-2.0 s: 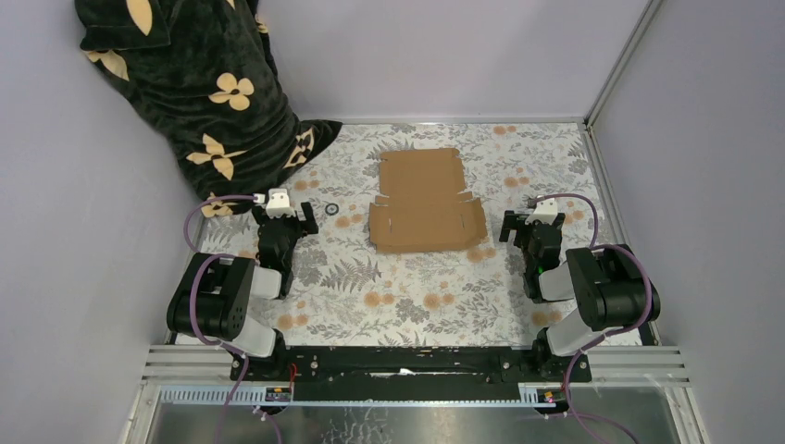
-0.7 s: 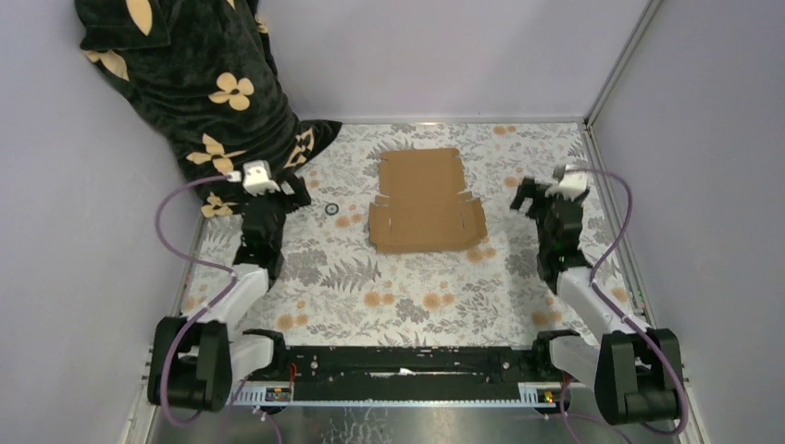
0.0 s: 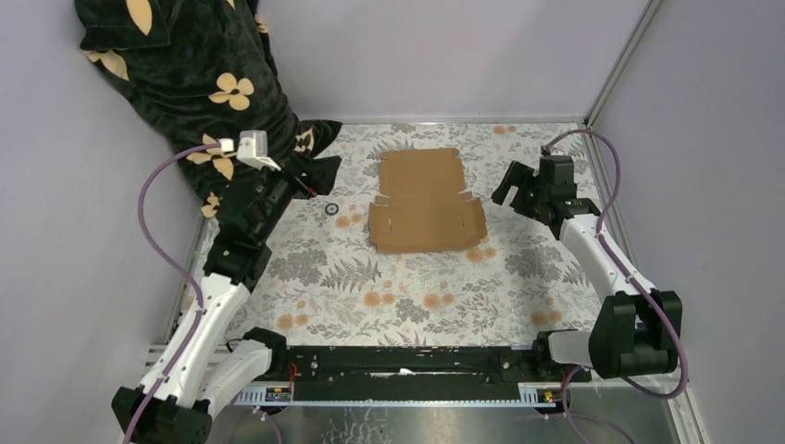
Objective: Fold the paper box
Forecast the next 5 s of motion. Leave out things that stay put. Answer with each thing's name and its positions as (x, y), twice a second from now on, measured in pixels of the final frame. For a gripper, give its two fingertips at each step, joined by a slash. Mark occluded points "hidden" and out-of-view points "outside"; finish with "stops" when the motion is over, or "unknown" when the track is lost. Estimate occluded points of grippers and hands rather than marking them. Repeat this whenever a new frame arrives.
robot's left gripper: (311, 158)/(339, 156) (345, 186)/(372, 182) (332, 197)/(362, 191) (330, 207)/(359, 200) (329, 212)/(358, 205) (332, 216)/(359, 210) (350, 207)/(355, 205) (358, 197)/(361, 196) (364, 195)/(367, 194) (368, 190)/(370, 189) (371, 193)/(371, 193)
robot's right gripper: (494, 196)/(523, 207) (472, 214)/(497, 219) (466, 242)/(488, 252) (454, 245)/(470, 263) (444, 243)/(457, 261) (446, 232)/(465, 247) (483, 185)/(484, 185) (481, 198)/(481, 198) (485, 192)/(485, 192) (481, 181)/(481, 181) (480, 185)/(480, 185)

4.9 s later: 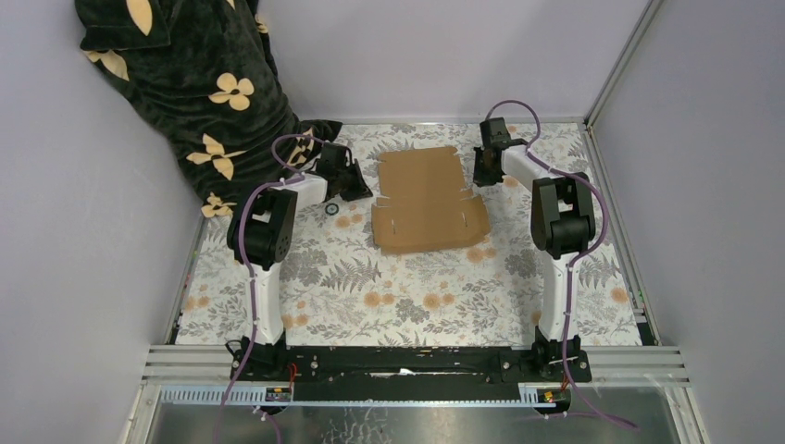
robot's left gripper: (370, 192)/(370, 192) (375, 199)/(375, 199) (377, 201)/(377, 201) (379, 201)/(379, 201) (382, 197)/(382, 197) (384, 196)/(384, 196) (386, 198)/(386, 198) (388, 197)/(388, 197) (391, 198)/(391, 198) stops
robot's right gripper: (480, 185)/(480, 185) (480, 186)/(480, 186) (475, 188)/(475, 188) (474, 188)/(474, 188) (472, 190)/(472, 190) (466, 189)/(466, 189) (459, 189)/(459, 189) (455, 191)/(455, 191) (453, 192)/(453, 192) stops

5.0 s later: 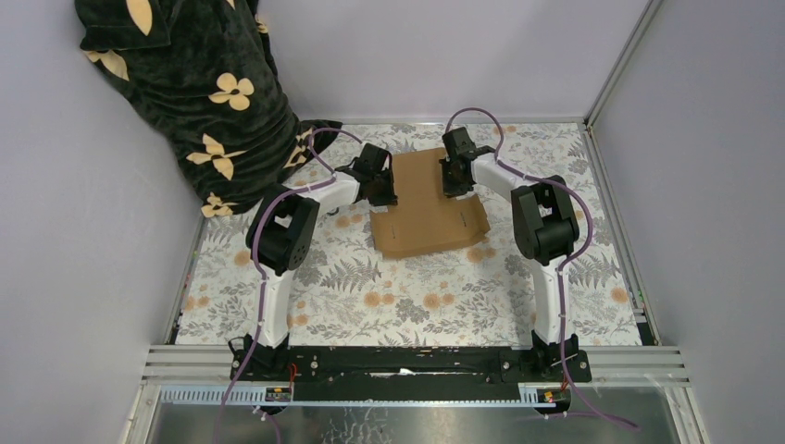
robot's left gripper: (394, 201)/(394, 201) (394, 200)/(394, 200) (394, 197)/(394, 197) (374, 164)/(377, 164) (352, 238)/(354, 237) (357, 237)/(358, 237) (359, 241)/(359, 241) (363, 245)/(364, 245) (370, 248)/(370, 248) (378, 246)/(378, 246) (387, 246)/(387, 246)
robot's right gripper: (450, 196)/(450, 196) (450, 196)/(450, 196) (452, 202)/(452, 202) (461, 187)/(462, 186) (485, 260)/(486, 260) (479, 257)/(481, 257) (476, 249)/(478, 249) (476, 248)/(477, 248) (474, 247)/(475, 247) (470, 244)/(471, 244) (465, 245)/(467, 245)

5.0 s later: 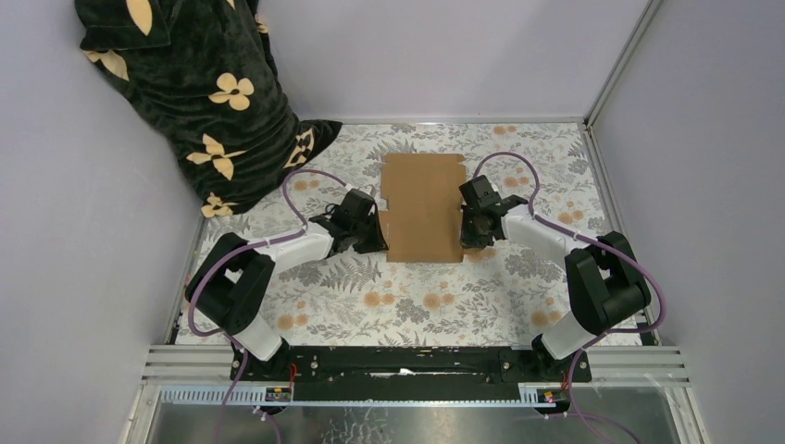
robot's left gripper: (387, 247)/(387, 247) (390, 248)/(390, 248) (394, 248)/(394, 248) (400, 255)/(400, 255) (407, 258)/(407, 258) (411, 235)/(412, 235) (392, 197)/(399, 196) (361, 200)/(367, 199) (356, 204)/(362, 203) (352, 228)/(357, 227) (370, 241)/(375, 241)
robot's right gripper: (465, 245)/(466, 245) (460, 248)/(461, 248) (454, 252)/(456, 252) (452, 252)/(453, 253) (450, 252)/(452, 252) (445, 228)/(449, 228) (440, 243)/(462, 247) (425, 266)/(445, 273) (402, 271)/(423, 277) (398, 279)/(420, 284) (405, 274)/(429, 280)

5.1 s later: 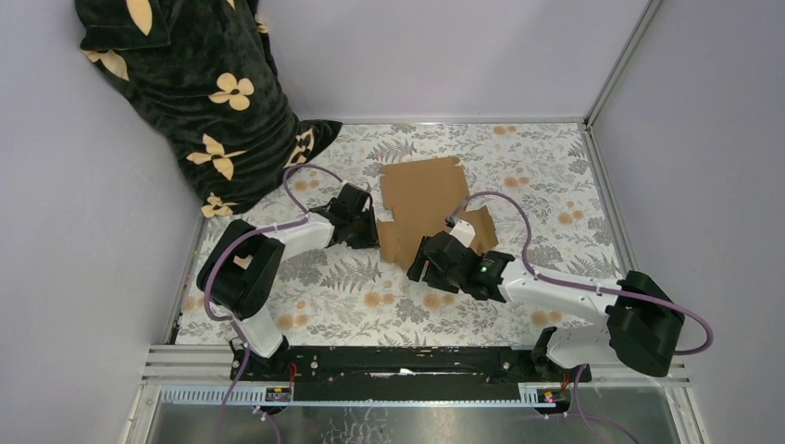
brown cardboard box blank: (430, 215) (433, 213) (434, 212) (434, 212) (435, 213) (439, 215) (444, 221) (454, 236) stops
robot's left gripper: (375, 244)/(380, 243) (399, 264)/(404, 264) (399, 257)/(405, 257) (396, 259)/(402, 259) (395, 261)/(402, 261) (394, 259)/(400, 259) (384, 248)/(391, 248) (395, 252)/(402, 252) (411, 255)/(416, 255) (421, 254)/(426, 254) (421, 256)/(426, 256)
robot's right gripper: (410, 271)/(434, 279) (452, 264)/(475, 277) (464, 253)/(482, 266) (460, 248)/(474, 259) (465, 250)/(468, 253) (476, 224)/(477, 225) (504, 223)/(506, 223) (510, 224)/(512, 224) (507, 220)/(509, 219) (501, 222)/(503, 221) (495, 221)/(496, 220)

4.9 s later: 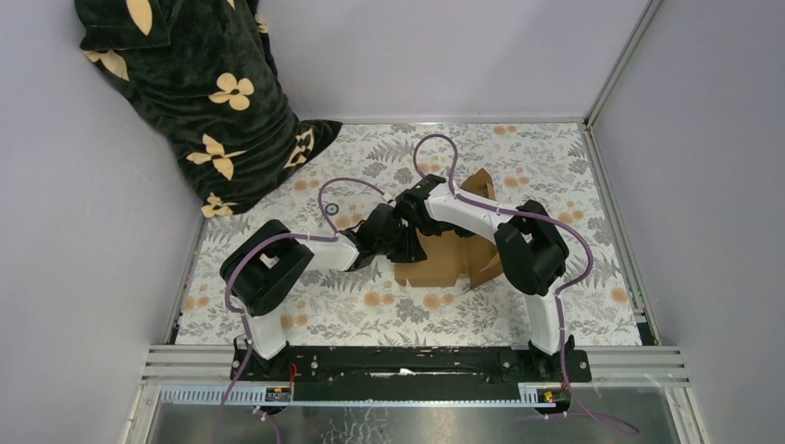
brown cardboard box blank: (453, 239) (454, 238) (457, 242) (449, 250) (442, 257) stops
robot's left gripper: (422, 256)/(427, 256) (407, 255)/(412, 255) (401, 208)/(409, 207) (419, 192)/(424, 190) (424, 175)/(427, 173) (437, 194)/(440, 192) (434, 202)/(437, 201) (437, 199)/(439, 198) (435, 202)/(437, 202) (433, 205)/(434, 206) (428, 209)/(430, 209)
robot's right gripper: (496, 221)/(498, 220) (494, 216)/(496, 215) (496, 218)/(497, 217) (488, 227)/(489, 227) (485, 233)/(485, 233) (480, 232)/(480, 232) (480, 232)/(480, 232) (481, 232)/(481, 232) (481, 231)/(481, 231) (476, 231)/(476, 231) (474, 234)/(474, 234)

